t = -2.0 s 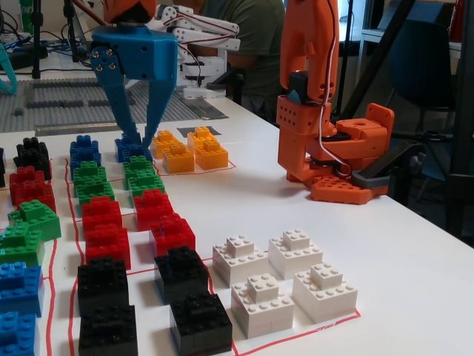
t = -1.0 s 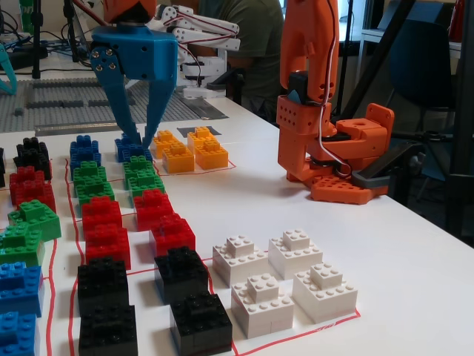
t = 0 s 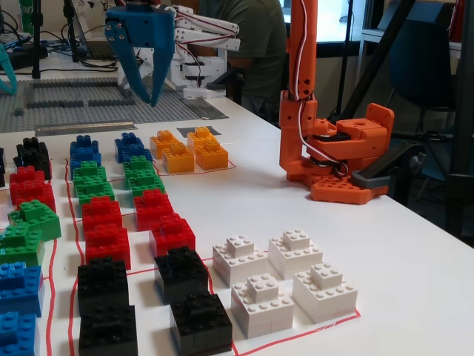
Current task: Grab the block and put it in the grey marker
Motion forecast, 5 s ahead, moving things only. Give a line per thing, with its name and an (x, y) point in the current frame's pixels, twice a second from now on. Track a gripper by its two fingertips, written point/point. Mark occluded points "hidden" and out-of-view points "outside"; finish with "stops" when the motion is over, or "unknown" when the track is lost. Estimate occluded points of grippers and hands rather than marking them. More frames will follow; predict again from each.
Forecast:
blue toy block: (129, 147) (129, 147) (129, 147) (129, 147) (129, 147) (129, 147) (129, 147) (132, 147) (136, 142) (107, 116) (117, 90)
yellow toy block: (165, 144) (165, 144) (165, 144) (165, 144) (166, 144) (166, 144) (171, 144) stops
gripper: (153, 109)/(152, 109) (156, 102)/(140, 101) (156, 106)/(132, 104) (152, 123)/(120, 122) (156, 142)/(125, 143) (149, 141)/(116, 141) (152, 146)/(120, 146) (157, 153)/(135, 153) (153, 152)/(135, 152) (120, 134)/(101, 131) (130, 96)/(112, 90)

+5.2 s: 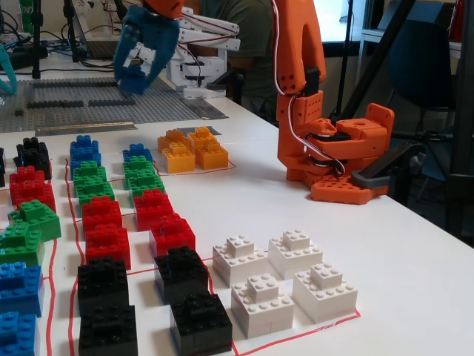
blue toy block: (133, 80) (181, 87) (199, 104) (199, 112) (199, 119) stops
gripper: (146, 91)/(129, 86) (191, 94)/(176, 93) (208, 109)/(193, 110) (212, 128)/(198, 129) (209, 126)/(195, 127) (210, 125)/(178, 127) (222, 110)/(194, 112) (167, 101)/(162, 101) (155, 133)/(155, 133) (153, 127)/(153, 127) (158, 129)/(158, 129)

